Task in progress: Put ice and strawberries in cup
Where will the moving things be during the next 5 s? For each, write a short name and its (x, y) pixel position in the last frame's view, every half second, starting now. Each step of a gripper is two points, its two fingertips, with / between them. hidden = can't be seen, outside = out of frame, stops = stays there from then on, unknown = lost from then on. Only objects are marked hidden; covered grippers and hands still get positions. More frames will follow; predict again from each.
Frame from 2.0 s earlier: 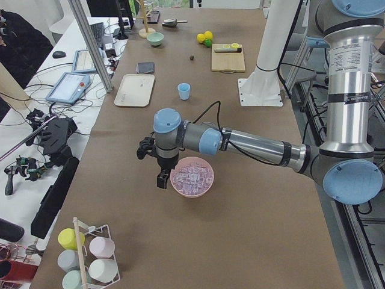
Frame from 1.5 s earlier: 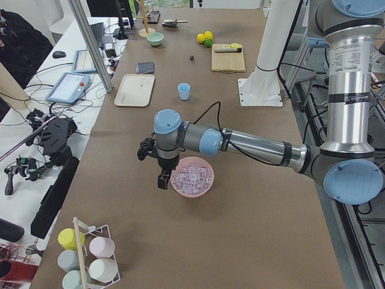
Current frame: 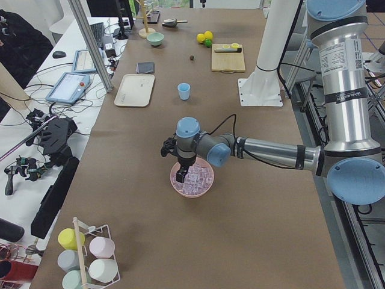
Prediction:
clear ice cube: (189, 179) (189, 179) (189, 179) (189, 179) (189, 179) (186, 172) (184, 156) (182, 125) (182, 104) (183, 97) (184, 90)
robot's left gripper: (182, 181)/(190, 166) (189, 183)/(195, 169) (191, 183)/(196, 172) (191, 180)/(195, 174) (192, 180)/(194, 176) (190, 176)/(192, 172) (183, 157)/(184, 153) (176, 123)/(177, 120) (184, 98)/(185, 95) (187, 89)/(188, 87) (186, 87)/(186, 84)

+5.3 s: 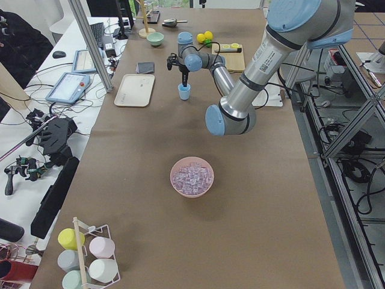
robot's left gripper: (185, 87)/(186, 84) (181, 98)/(182, 88) (176, 119)/(178, 108) (178, 142)/(178, 129) (187, 162)/(188, 148) (194, 174)/(194, 160) (194, 175)/(193, 161) (195, 176)/(195, 164) (197, 174)/(197, 164) (198, 174)/(198, 165) (199, 174)/(199, 167)

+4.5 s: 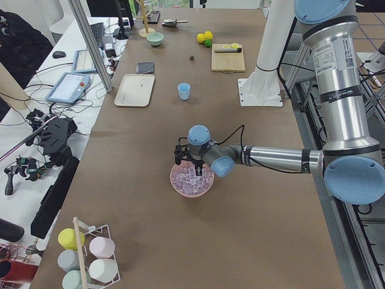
clear ice cube: (199, 176) (199, 176) (199, 175) (199, 170) (187, 144) (175, 118) (177, 97) hidden hidden hidden hidden
robot's left gripper: (198, 174)/(198, 165) (199, 175)/(199, 167) (199, 172)/(199, 168) (199, 167)/(199, 163) (193, 156)/(194, 152) (173, 120)/(173, 116) (175, 94)/(175, 91) (180, 85)/(179, 82) (183, 84)/(182, 81) (180, 87)/(180, 81) (172, 105)/(174, 97)
robot's right gripper: (205, 9)/(203, 6) (206, 9)/(203, 6) (207, 9)/(204, 6) (208, 9)/(205, 6) (208, 9)/(205, 6) (208, 9)/(205, 6) (203, 9)/(200, 6) (196, 13)/(194, 10) (195, 16)/(193, 13) stops

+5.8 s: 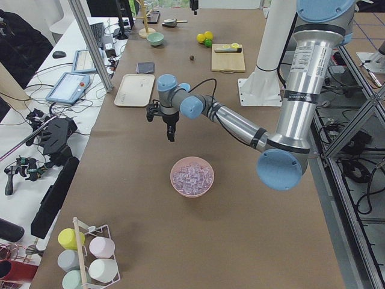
robot's left gripper: (172, 141)/(174, 131) (182, 160)/(179, 149) (189, 168)/(183, 157) (194, 170)/(187, 159) (198, 169)/(189, 160) (204, 173)/(196, 164) (207, 174)/(199, 165) (208, 174)/(200, 165) stops

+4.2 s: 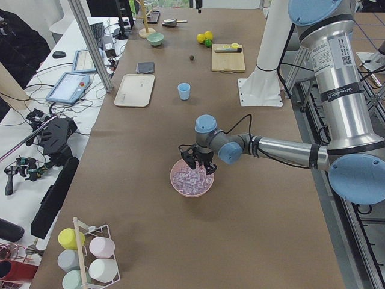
clear ice cube: (204, 173) (204, 173) (204, 173) (204, 173) (204, 172) (203, 170) (197, 160) (187, 144) (180, 120) (177, 99) hidden
robot's left gripper: (207, 174)/(200, 166) (208, 175)/(201, 167) (207, 174)/(201, 167) (206, 174)/(201, 168) (205, 173)/(201, 168) (204, 170)/(201, 167) (203, 171)/(200, 168) (195, 160)/(193, 156) (178, 118)/(177, 115) (178, 93)/(177, 90) (180, 86)/(179, 83)
robot's right gripper: (201, 15)/(199, 11) (201, 14)/(199, 10) (201, 14)/(200, 10) (202, 14)/(200, 10) (202, 14)/(201, 10) (203, 14)/(201, 10) (203, 14)/(201, 10) (203, 14)/(201, 10) (201, 15)/(199, 11) (196, 19)/(194, 15) (194, 23)/(192, 20)

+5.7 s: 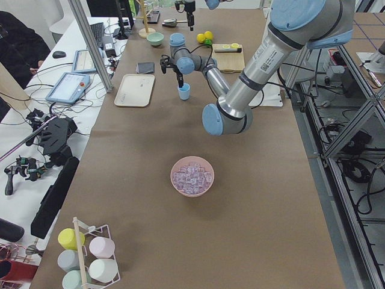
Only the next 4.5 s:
red strawberry: hidden hidden (192, 58) (192, 58) (192, 58) (191, 58) (190, 57) (187, 60) (185, 67) (185, 75)
robot's left gripper: (180, 88)/(179, 79) (172, 95)/(171, 84) (169, 99)/(167, 87) (168, 99)/(167, 88) (168, 99)/(167, 88) (168, 99)/(167, 88) (166, 100)/(165, 89) (157, 117)/(159, 105) (151, 135)/(155, 121) (148, 140)/(152, 127)
robot's right gripper: (192, 32)/(190, 28) (194, 45)/(192, 40) (192, 56)/(190, 50) (193, 59)/(191, 53) (193, 60)/(192, 55) (194, 60)/(193, 56) (193, 60)/(192, 58) (187, 61)/(187, 59) (187, 69)/(187, 68) (186, 78)/(186, 76)

